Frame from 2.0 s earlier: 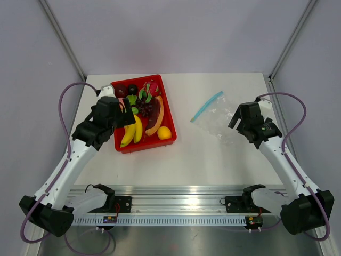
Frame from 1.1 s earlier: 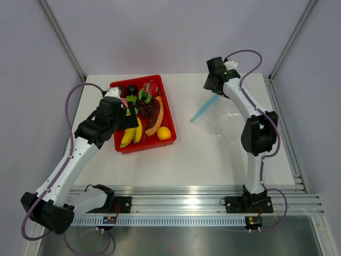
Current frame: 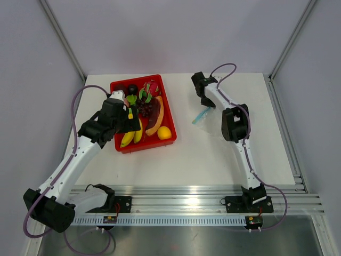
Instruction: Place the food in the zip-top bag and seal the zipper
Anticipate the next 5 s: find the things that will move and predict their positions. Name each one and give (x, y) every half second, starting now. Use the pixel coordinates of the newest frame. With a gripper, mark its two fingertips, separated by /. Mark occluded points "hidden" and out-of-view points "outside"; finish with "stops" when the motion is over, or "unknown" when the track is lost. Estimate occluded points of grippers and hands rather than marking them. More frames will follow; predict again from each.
clear zip-top bag with blue zipper: (220, 119) (216, 121) (209, 125) (203, 133) (201, 134) (201, 134) (201, 134) (200, 134) (203, 129) (205, 136) (203, 138)
robot's left gripper: (119, 126)/(139, 124) (126, 127)/(145, 124) (160, 124)/(174, 121) (180, 128)/(185, 127) (184, 128)/(184, 128) (185, 128)/(185, 128) (185, 127)/(185, 127) (182, 125)/(182, 125) (181, 111)/(181, 111) (181, 128)/(181, 128) (181, 130)/(181, 130)
robot's right gripper: (210, 107)/(215, 108) (210, 104)/(212, 104) (199, 112)/(199, 112) (191, 120)/(192, 120) (188, 119)/(199, 119) (186, 121)/(198, 120) (183, 118)/(194, 117) (192, 124)/(192, 124) (214, 106)/(214, 106) (218, 124)/(218, 124) (206, 126)/(213, 127)

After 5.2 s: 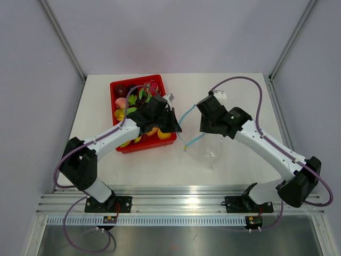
clear zip-top bag with blue zipper: (202, 139) (203, 138) (206, 138) (207, 137) (207, 137) (207, 137) (207, 137) (207, 137) (205, 136) (201, 135) (192, 131)
bunch of yellow bananas: (131, 129) (131, 129) (131, 129) (131, 129) (131, 129) (131, 128) (132, 120) (136, 111) (145, 102) (153, 98) (160, 93)
robot's left gripper: (181, 130)/(181, 130) (180, 130)/(181, 130) (150, 108)/(165, 107) (112, 113)/(125, 105) (115, 117)/(125, 110) (119, 118)/(124, 114) (122, 115)/(125, 112) (127, 99)/(131, 97) (137, 92)/(141, 90) (145, 90)/(148, 89) (145, 80)/(148, 78)
robot's right gripper: (204, 127)/(212, 128) (208, 127)/(208, 127) (208, 126)/(208, 126) (209, 125)/(209, 125) (208, 125)/(208, 125) (208, 126)/(208, 126) (208, 126)/(208, 126) (208, 126)/(208, 126) (204, 126)/(204, 126) (199, 126)/(199, 126) (188, 122)/(188, 122)

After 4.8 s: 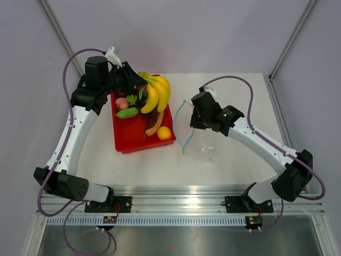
clear zip-top bag with blue zipper: (196, 132) (185, 128) (182, 125) (182, 125) (179, 128) (175, 125) (175, 128) (173, 122) (174, 121) (182, 116) (187, 118)
bunch of yellow bananas: (156, 92) (169, 94) (174, 94) (171, 101) (169, 107) (172, 114) (175, 121) (174, 119) (177, 121) (188, 118) (189, 121)
robot's left gripper: (144, 83)/(147, 82) (152, 83)/(153, 81) (155, 86)/(156, 83) (154, 93)/(155, 90) (152, 102)/(154, 99) (157, 105)/(159, 103) (172, 107)/(172, 107) (170, 107)/(171, 106) (173, 112)/(173, 112) (182, 110)/(187, 109) (161, 116)/(174, 113)
robot's right gripper: (192, 123)/(192, 123) (184, 118)/(184, 118) (186, 116)/(186, 116) (187, 115)/(187, 115) (185, 113)/(185, 113) (181, 109)/(181, 109) (181, 108)/(181, 108) (183, 103)/(183, 103) (183, 103)/(183, 103) (188, 102)/(188, 102) (193, 105)/(193, 105)

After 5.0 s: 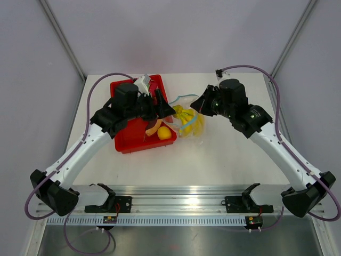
clear zip-top bag with blue zipper: (186, 118) (188, 120) (199, 122) (195, 131) (209, 121) (224, 122) (221, 129) (223, 134) (215, 123) (211, 136) (211, 138)
bunch of yellow bananas: (189, 121) (191, 125) (204, 127) (194, 135) (206, 128) (222, 126) (220, 135) (221, 141) (211, 128) (208, 143) (208, 145)
robot's left gripper: (161, 114)/(175, 111) (161, 122)/(168, 120) (177, 125)/(177, 125) (197, 123)/(197, 123) (204, 112)/(204, 112) (215, 114)/(215, 114) (217, 117)/(217, 117) (220, 117)/(220, 117) (217, 110)/(217, 110) (212, 124)/(212, 124) (213, 120)/(213, 120)
robot's right gripper: (192, 105)/(192, 105) (195, 107)/(195, 107) (204, 109)/(204, 109) (215, 126)/(215, 126) (227, 116)/(227, 116) (233, 123)/(233, 123) (236, 138)/(236, 138) (240, 139)/(240, 139) (238, 134)/(238, 134) (231, 145)/(231, 145) (230, 141)/(235, 144)

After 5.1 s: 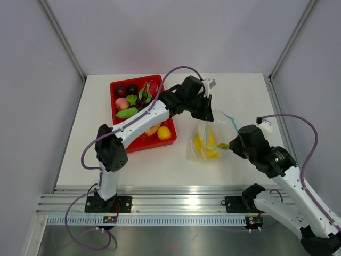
clear zip-top bag with blue zipper: (211, 137) (210, 135) (214, 132) (221, 133) (219, 133) (218, 133) (217, 133) (216, 133) (213, 132) (209, 130) (207, 131)
bunch of yellow bananas: (208, 144) (207, 139) (213, 135) (223, 140) (221, 140) (221, 139) (221, 139) (220, 139) (218, 139) (216, 139) (212, 140)
yellow lemon: (164, 133) (164, 133) (164, 133) (164, 133) (164, 133) (164, 133) (164, 133) (162, 127) (164, 119) (184, 114) (200, 120)
robot's left gripper: (213, 120)/(213, 120) (215, 116)/(215, 116) (215, 115)/(215, 115) (207, 115)/(216, 119) (176, 101)/(188, 102) (157, 125)/(170, 123) (157, 134)/(171, 132) (156, 134)/(169, 133) (154, 115)/(167, 114) (177, 113)/(188, 114) (196, 121)/(206, 121)
robot's right gripper: (231, 143)/(235, 146) (226, 148)/(226, 148) (231, 142)/(231, 142) (231, 127)/(231, 127) (228, 127)/(228, 127) (227, 127)/(227, 127) (226, 127)/(226, 127) (226, 127)/(226, 127) (211, 124)/(211, 124) (206, 121)/(206, 121) (211, 122)/(211, 122)

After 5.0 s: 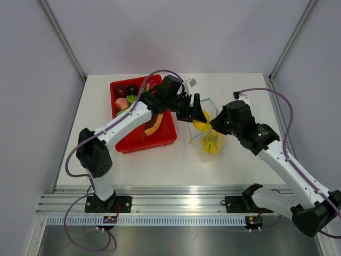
yellow lemon: (201, 121) (206, 121) (207, 129) (208, 130) (209, 130) (210, 130) stops
robot's left gripper: (196, 121)/(206, 121) (203, 119)/(214, 118) (200, 122)/(214, 122) (155, 103)/(171, 101) (125, 124)/(137, 113) (123, 122)/(131, 108) (126, 122)/(132, 109) (127, 117)/(130, 110) (128, 115)/(130, 112) (125, 121)/(132, 107) (126, 120)/(132, 108)
robot's right gripper: (211, 122)/(211, 122) (212, 125)/(212, 125) (213, 125)/(213, 125) (214, 125)/(214, 125) (214, 126)/(214, 126) (212, 127)/(212, 127) (213, 128)/(213, 128) stops

